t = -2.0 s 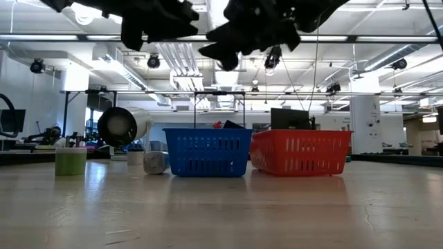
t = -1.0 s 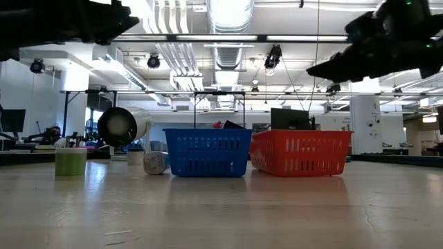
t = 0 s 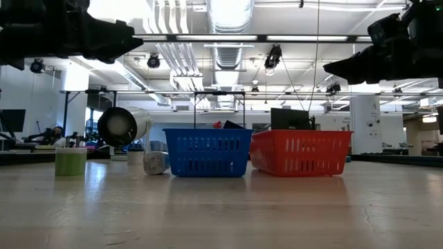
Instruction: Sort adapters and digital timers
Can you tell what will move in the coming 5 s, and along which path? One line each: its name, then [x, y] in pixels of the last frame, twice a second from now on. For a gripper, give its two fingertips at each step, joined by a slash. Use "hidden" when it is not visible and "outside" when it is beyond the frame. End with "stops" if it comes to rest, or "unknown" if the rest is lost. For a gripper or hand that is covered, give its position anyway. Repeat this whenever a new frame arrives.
robot's left gripper: [142, 40]/[133, 32] [139, 44]/[125, 34] [140, 51]/[128, 42] [140, 53]/[128, 43] [140, 52]/[128, 43] [142, 52]/[130, 41] [178, 69]/[168, 58] [213, 129]/[204, 122] [213, 140]/[205, 135] [209, 145]/[201, 141] [211, 143]/[201, 140]

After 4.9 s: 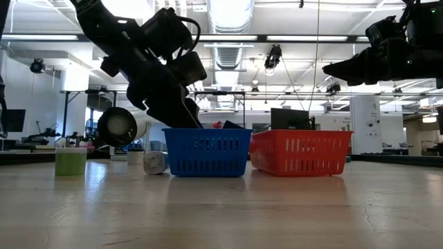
robot's left gripper: [210, 145]/[201, 141] [202, 81]/[193, 75] [143, 41]/[143, 41] [131, 44]/[131, 44] [130, 54]/[130, 54] [130, 55]/[130, 55] [130, 53]/[130, 53] [135, 65]/[135, 65] [139, 68]/[139, 68] [139, 68]/[139, 68] [139, 74]/[139, 73]
robot's right gripper: [324, 69]/[322, 70] [324, 69]/[322, 70] [324, 69]/[322, 70] [324, 68]/[322, 69] [324, 68]/[322, 69] [324, 68]/[322, 69] [324, 68]/[322, 69] [324, 68]/[322, 69] [323, 70]/[322, 71] [301, 86]/[300, 86] [299, 111]/[295, 110]

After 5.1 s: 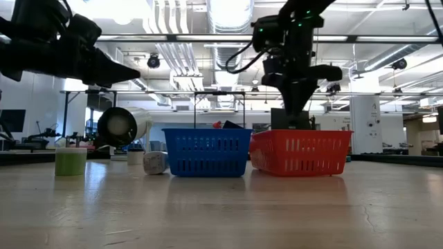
pink digital timer: hidden hidden hidden hidden hidden hidden [287, 125] [290, 107] [291, 116] [294, 135] hidden
robot's left gripper: [140, 76]/[139, 76] [140, 85]/[140, 84] [140, 86]/[140, 86] [140, 86]/[140, 86] [140, 86]/[140, 86] [141, 86]/[140, 86] [141, 87]/[140, 87] [141, 86]/[141, 86] [142, 82]/[142, 82] stops
robot's right gripper: [297, 114]/[291, 114] [302, 117]/[280, 118] [297, 135]/[273, 131] [300, 142]/[278, 140] [301, 147]/[279, 144] [297, 163]/[277, 161] [296, 151]/[286, 150] [292, 102]/[284, 102] [300, 125]/[291, 125] [305, 136]/[290, 135] [335, 96]/[317, 101]

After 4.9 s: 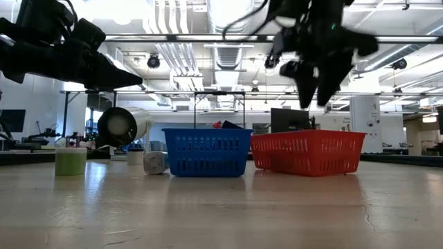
robot's right gripper: [322, 105]/[307, 108] [364, 114]/[339, 117] [361, 141]/[343, 139] [354, 148]/[353, 148] [351, 144]/[350, 144] [353, 149]/[352, 150] [360, 134]/[346, 142] [318, 39]/[296, 59] outside [330, 33]/[329, 33] [330, 40]/[330, 40]

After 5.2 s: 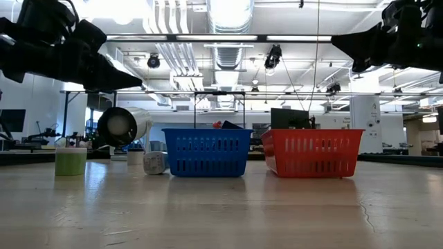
robot's left gripper: [141, 83]/[141, 83] [148, 62]/[148, 62] [149, 72]/[148, 71] [165, 44]/[165, 43] [98, 72]/[98, 71] outside outside outside outside outside outside
robot's right gripper: [330, 40]/[330, 40] [330, 41]/[330, 41] [330, 41]/[330, 41] [330, 42]/[330, 42] [330, 44]/[330, 44] [330, 44]/[330, 44] [330, 37]/[330, 37] [325, 37]/[325, 37] [320, 43]/[320, 43] stops

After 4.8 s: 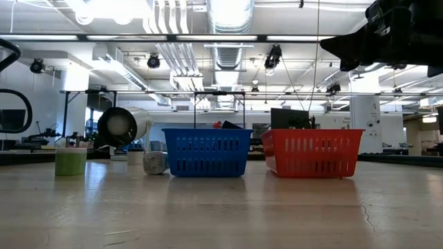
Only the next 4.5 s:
white power adapter: hidden hidden hidden [109, 38] [103, 46] [143, 24] [202, 108] hidden hidden hidden
robot's left gripper: outside outside [120, 35]/[89, 27] [120, 45]/[106, 27] [114, 56]/[100, 36] [150, 33]/[147, 16] [211, 113]/[209, 112] [218, 133]/[216, 136] [223, 82]/[219, 77] [178, 12]/[177, 7]

